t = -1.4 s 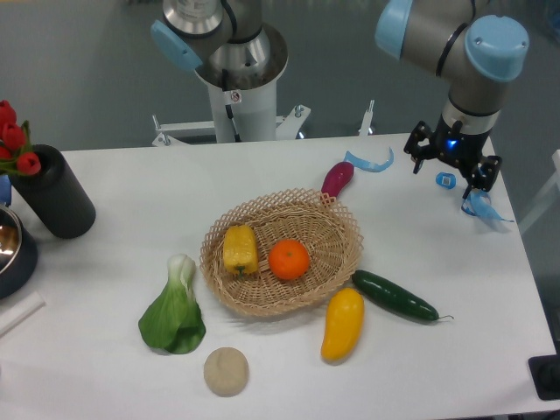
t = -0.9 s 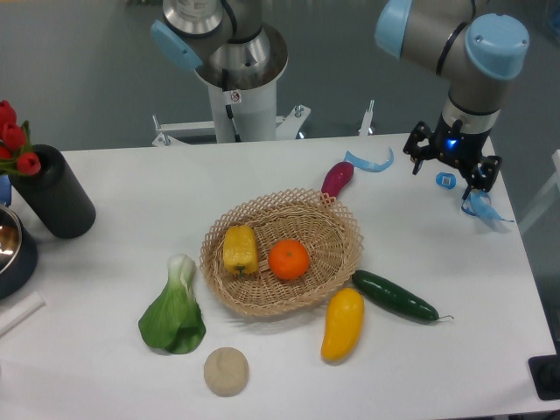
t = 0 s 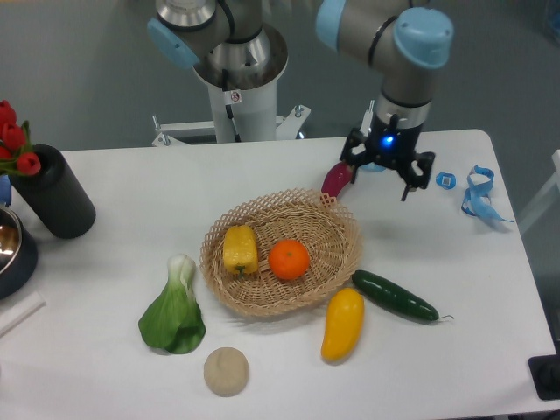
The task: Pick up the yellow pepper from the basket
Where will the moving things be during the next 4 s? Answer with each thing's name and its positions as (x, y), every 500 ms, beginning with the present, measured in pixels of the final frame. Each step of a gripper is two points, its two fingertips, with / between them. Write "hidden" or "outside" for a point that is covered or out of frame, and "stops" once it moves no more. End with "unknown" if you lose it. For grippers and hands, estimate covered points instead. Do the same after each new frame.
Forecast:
yellow bell pepper: (240, 249) (240, 249) (240, 249) (240, 249) (240, 249) (240, 253) (240, 257) (300, 254) (364, 246)
gripper: (400, 195)/(353, 180) (343, 220)/(296, 205) (291, 226)/(244, 213) (272, 244)/(226, 238) (266, 250)/(220, 247) (253, 254)/(220, 252) (245, 258)/(235, 257) (274, 267)/(264, 267) (365, 252)/(354, 251)

